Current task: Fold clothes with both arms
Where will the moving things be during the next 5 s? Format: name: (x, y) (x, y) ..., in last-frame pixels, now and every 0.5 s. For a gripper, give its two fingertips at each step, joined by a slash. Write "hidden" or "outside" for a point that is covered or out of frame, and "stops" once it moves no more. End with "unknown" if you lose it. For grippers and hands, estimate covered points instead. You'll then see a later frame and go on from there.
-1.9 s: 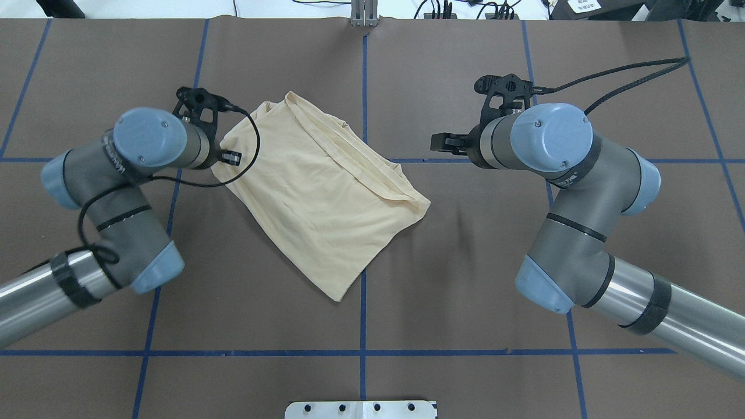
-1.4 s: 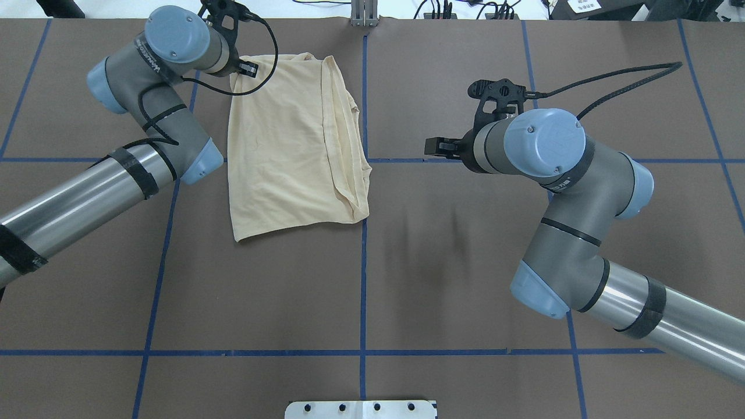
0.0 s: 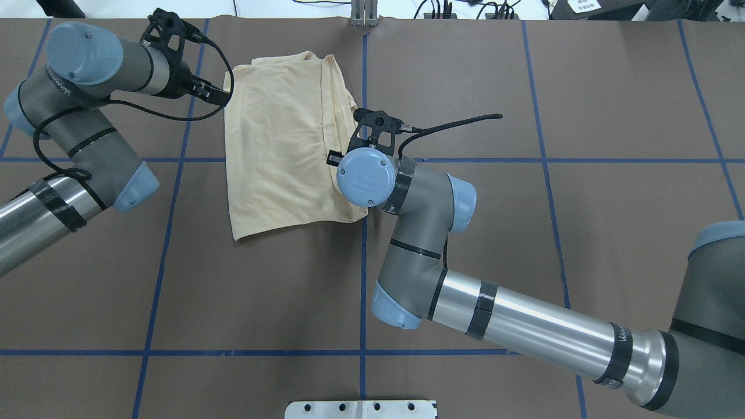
cream cloth garment: (294, 147) (294, 147) (294, 147) (294, 147) (294, 147) (298, 150) (327, 173) (341, 184) stops
robot's right gripper: (350, 160)/(377, 169) (353, 167)/(377, 173) (355, 167)/(374, 172) (351, 167)/(370, 171) (350, 169)/(364, 172) (358, 172)/(359, 172) (396, 201)/(397, 201) (405, 221)/(418, 222) (370, 204)/(412, 209) (371, 219)/(413, 217) (382, 230)/(424, 224)

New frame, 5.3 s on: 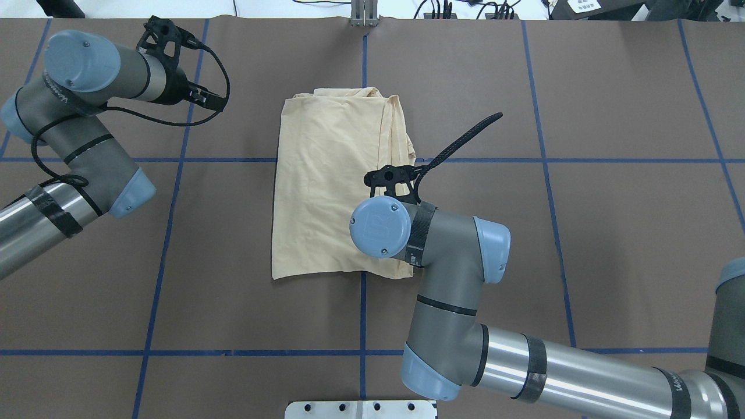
robot's left gripper: (188, 85)/(223, 103) (188, 85)/(223, 103) (188, 85)/(223, 103) (189, 87)/(225, 105) (189, 87)/(225, 105) (190, 88)/(226, 105) (190, 89)/(226, 105) (195, 89)/(232, 104) (224, 146)/(263, 154) (261, 238)/(304, 238) (271, 259)/(306, 257)
robot's right gripper: (388, 232)/(430, 226) (387, 234)/(429, 227) (380, 240)/(420, 233) (392, 240)/(406, 235) (398, 232)/(403, 230) (425, 232)/(426, 231) (420, 248)/(445, 244) (408, 218)/(452, 213) (446, 211)/(489, 207) (499, 216)/(543, 209) (502, 215)/(546, 208)

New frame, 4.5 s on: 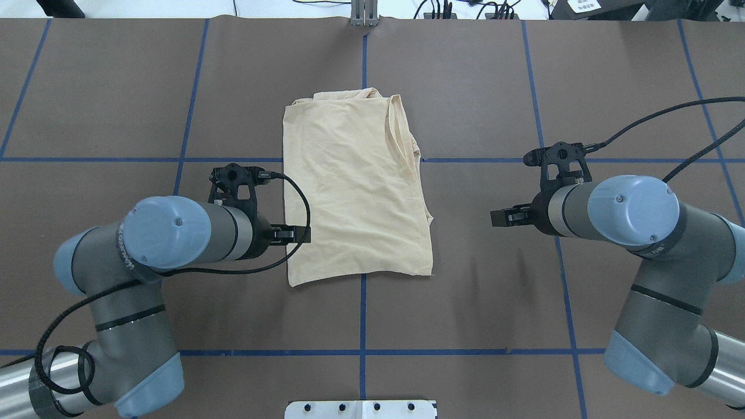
robot's left gripper: (260, 234)/(303, 234) (271, 259)/(306, 257) (280, 267)/(302, 266) (283, 273)/(304, 272) (292, 277)/(305, 277) (293, 279)/(304, 279) (299, 279)/(300, 279) stops
robot's right gripper: (498, 216)/(542, 209) (502, 216)/(546, 208) (502, 215)/(546, 208) (501, 215)/(546, 208) (502, 216)/(546, 208) (502, 216)/(546, 209) (495, 216)/(539, 210) (453, 214)/(494, 214) (415, 211)/(447, 216) (412, 215)/(438, 220) (416, 218)/(435, 221)

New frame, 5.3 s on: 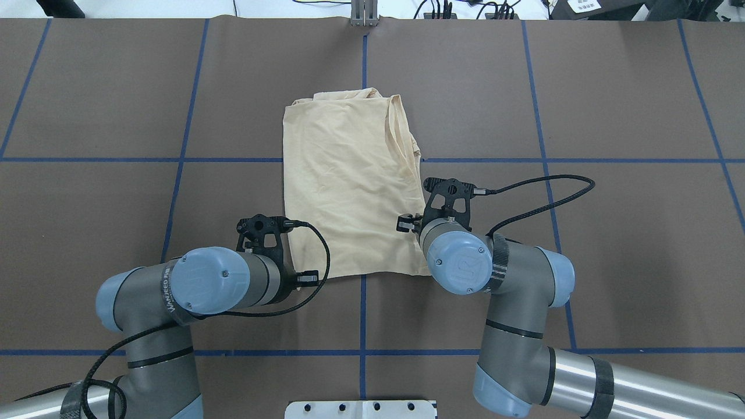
cream cloth garment: (354, 189) (354, 189) (356, 192) (370, 233) (378, 270) (380, 244) (377, 229) (379, 225) stops
robot's left gripper: (301, 280)/(301, 280) (301, 280)/(302, 280) (304, 280)/(305, 280) (301, 296)/(302, 296) (287, 321)/(288, 321) (301, 245)/(302, 245) (311, 184)/(312, 184) (313, 166)/(316, 166) (267, 142)/(298, 152) (227, 133)/(268, 151) (225, 132)/(266, 149)
robot's right gripper: (417, 219)/(435, 222) (420, 219)/(426, 220) (420, 220)/(421, 220) (431, 269)/(432, 269) (443, 283)/(445, 284) (438, 234)/(440, 235) (443, 200)/(444, 200) (439, 184)/(449, 185) (405, 165)/(449, 170) (345, 195)/(390, 206) (318, 204)/(361, 217)

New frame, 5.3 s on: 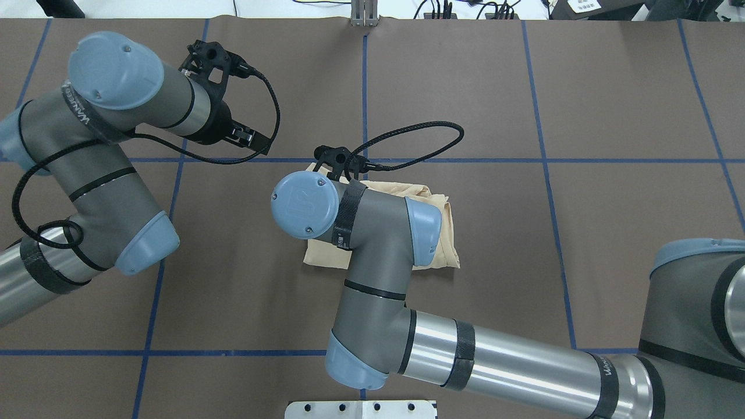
robot's left gripper: (223, 130)/(264, 148) (222, 128)/(263, 146) (222, 128)/(263, 145) (222, 129)/(263, 146) (221, 129)/(263, 146) (221, 129)/(263, 147) (221, 129)/(263, 146) (220, 129)/(262, 146) (217, 131)/(259, 148) (212, 132)/(254, 150) (154, 149)/(197, 170)
robot's right gripper: (318, 213)/(360, 225) (319, 223)/(360, 232) (344, 189)/(378, 194) (361, 136)/(386, 137) (344, 131)/(384, 132) (366, 195)/(411, 201) (370, 201)/(408, 209) (411, 165)/(431, 165) (417, 129)/(434, 129) (416, 129)/(459, 129) (530, 143)/(580, 135)

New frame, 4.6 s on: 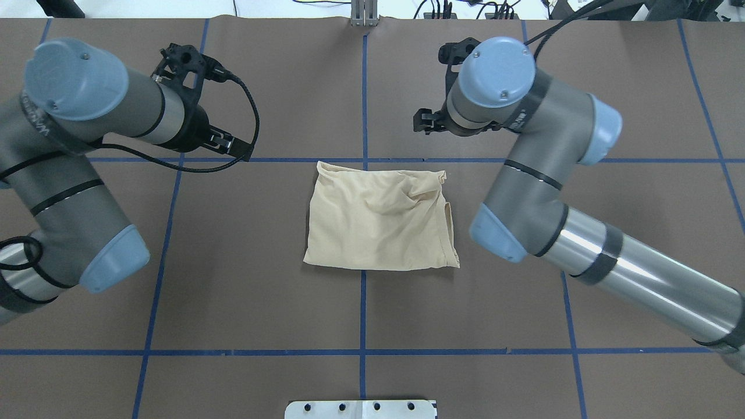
robot's left gripper: (206, 135)/(248, 153) (136, 148)/(180, 171) (6, 112)/(54, 144) outside outside outside outside outside stops
robot's right gripper: (428, 131)/(473, 130) (565, 144)/(615, 134) outside outside outside outside outside outside outside outside outside

